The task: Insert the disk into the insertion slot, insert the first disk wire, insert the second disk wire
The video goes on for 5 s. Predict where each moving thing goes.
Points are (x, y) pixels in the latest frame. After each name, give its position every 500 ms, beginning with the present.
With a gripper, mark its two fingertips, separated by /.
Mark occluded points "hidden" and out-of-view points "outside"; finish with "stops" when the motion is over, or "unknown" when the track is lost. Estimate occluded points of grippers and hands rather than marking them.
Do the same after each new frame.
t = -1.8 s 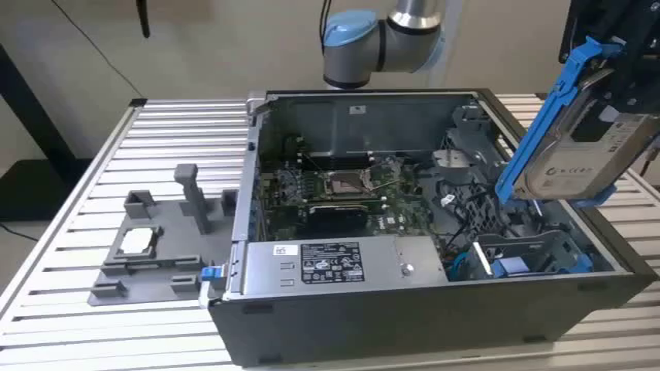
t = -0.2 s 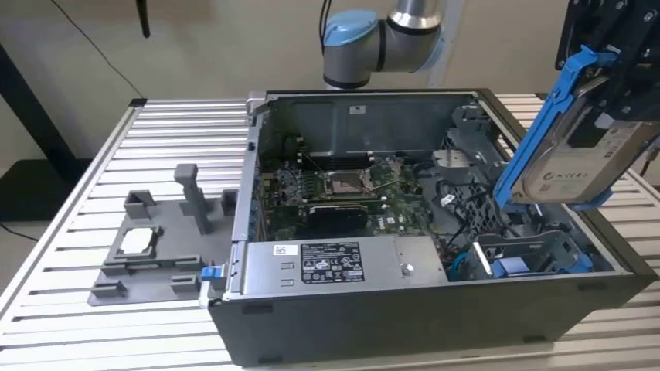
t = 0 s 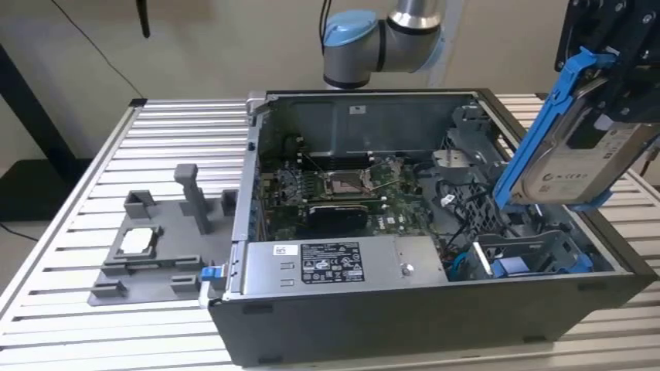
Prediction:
hard disk in blue caddy: (589, 136) (585, 144) (582, 152) (578, 159) (574, 167) (570, 175) (566, 182) (562, 188) (558, 195) (555, 200) (553, 204)
gripper: (561, 132)/(577, 147) (558, 139)/(573, 154) (556, 145)/(570, 161) (554, 152)/(569, 168) (551, 159)/(566, 175) (548, 168)/(562, 185) (545, 175)/(560, 191) (543, 180)/(558, 196) (539, 186)/(554, 203) (536, 192)/(550, 209) (537, 194)/(551, 210)

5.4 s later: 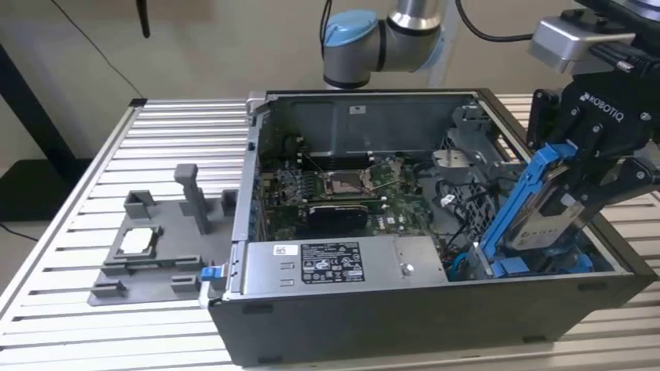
gripper: (534, 198)/(548, 215) (531, 204)/(543, 221) (530, 202)/(543, 218) (533, 196)/(546, 213) (534, 194)/(547, 211) (537, 188)/(550, 204) (537, 188)/(550, 204) (536, 186)/(549, 202) stops

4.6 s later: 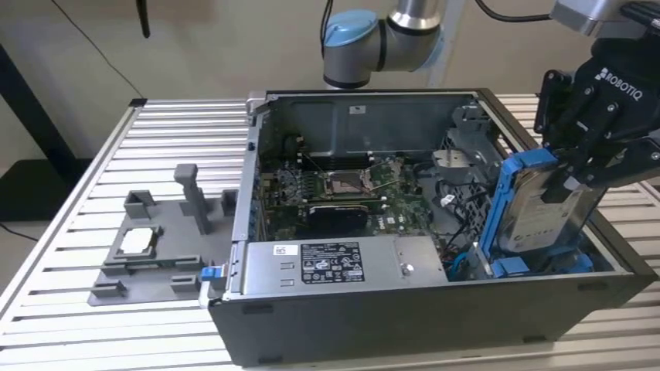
hard disk in blue caddy: (542, 205) (542, 204) (544, 203) (548, 201) (551, 196) (553, 193) (557, 192) (560, 194) (559, 196) stops
gripper: (537, 183)/(550, 199) (535, 182)/(547, 198) (535, 182)/(548, 198) (541, 177)/(554, 193) (545, 171)/(558, 187) (546, 168)/(559, 184) (553, 166)/(566, 182) (560, 168)/(574, 184) (558, 170)/(571, 186) (555, 174)/(568, 190) (557, 178)/(570, 194)

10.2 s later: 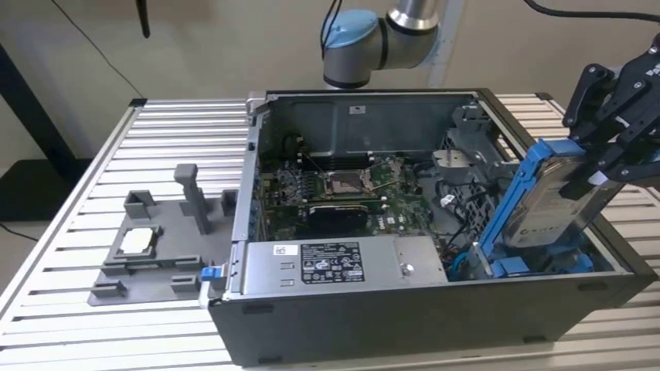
hard disk in blue caddy: (554, 201) (552, 203) (553, 200) (554, 199) (554, 201) (555, 200) (556, 199) (558, 198) (561, 195) stops
gripper: (553, 179)/(566, 195) (551, 184)/(563, 200) (552, 180)/(564, 196) (552, 180)/(565, 196) (552, 182)/(565, 198) (554, 179)/(566, 195) (556, 179)/(568, 196) (557, 181)/(570, 197) (561, 173)/(574, 190) (566, 167)/(580, 184) (564, 175)/(578, 191)

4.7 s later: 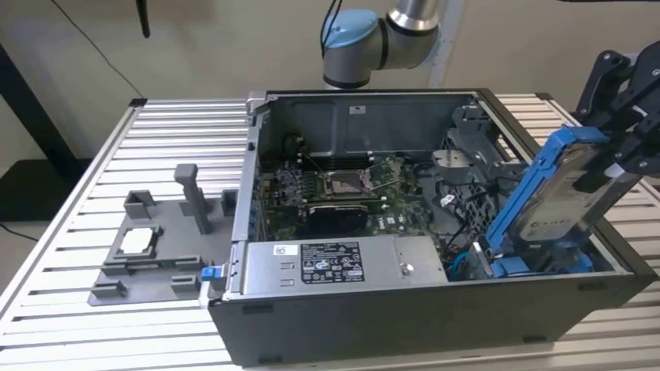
hard disk in blue caddy: (567, 191) (565, 196) (561, 199) (555, 202) (551, 206) (547, 210) (531, 239) (513, 275) stops
gripper: (566, 171)/(580, 187) (563, 177)/(577, 193) (559, 180)/(572, 196) (554, 182)/(566, 199) (550, 188)/(562, 204) (543, 192)/(555, 208) (542, 186)/(556, 204) (544, 179)/(560, 200) stops

